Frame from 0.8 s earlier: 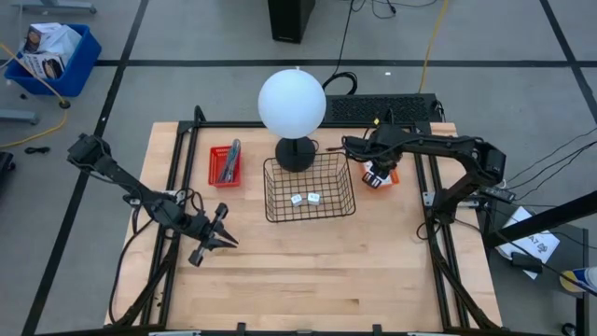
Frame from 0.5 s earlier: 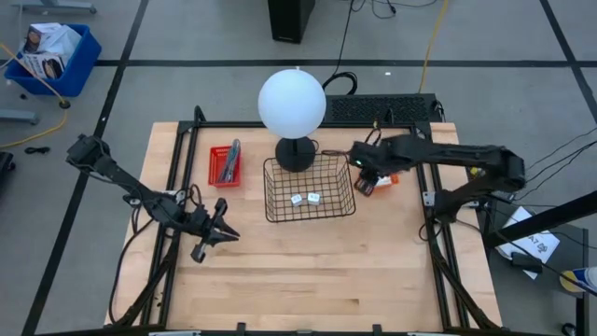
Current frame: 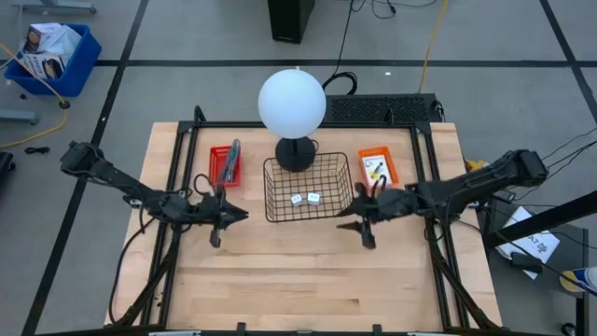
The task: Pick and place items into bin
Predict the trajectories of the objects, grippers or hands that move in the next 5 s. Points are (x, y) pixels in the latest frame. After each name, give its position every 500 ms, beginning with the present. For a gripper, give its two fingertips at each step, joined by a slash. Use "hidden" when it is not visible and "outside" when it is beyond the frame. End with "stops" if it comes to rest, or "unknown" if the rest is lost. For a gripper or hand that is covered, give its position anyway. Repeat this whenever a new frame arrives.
robot's left gripper: (248, 214)/(248, 217) (251, 199)/(252, 202) (253, 198)/(253, 201) (245, 192)/(245, 195) (237, 195)/(237, 198) stops
robot's right gripper: (336, 223)/(335, 214) (342, 240)/(340, 230) (356, 236)/(353, 226) (369, 229)/(366, 220) (374, 221)/(372, 212) (371, 208)/(370, 199) stops

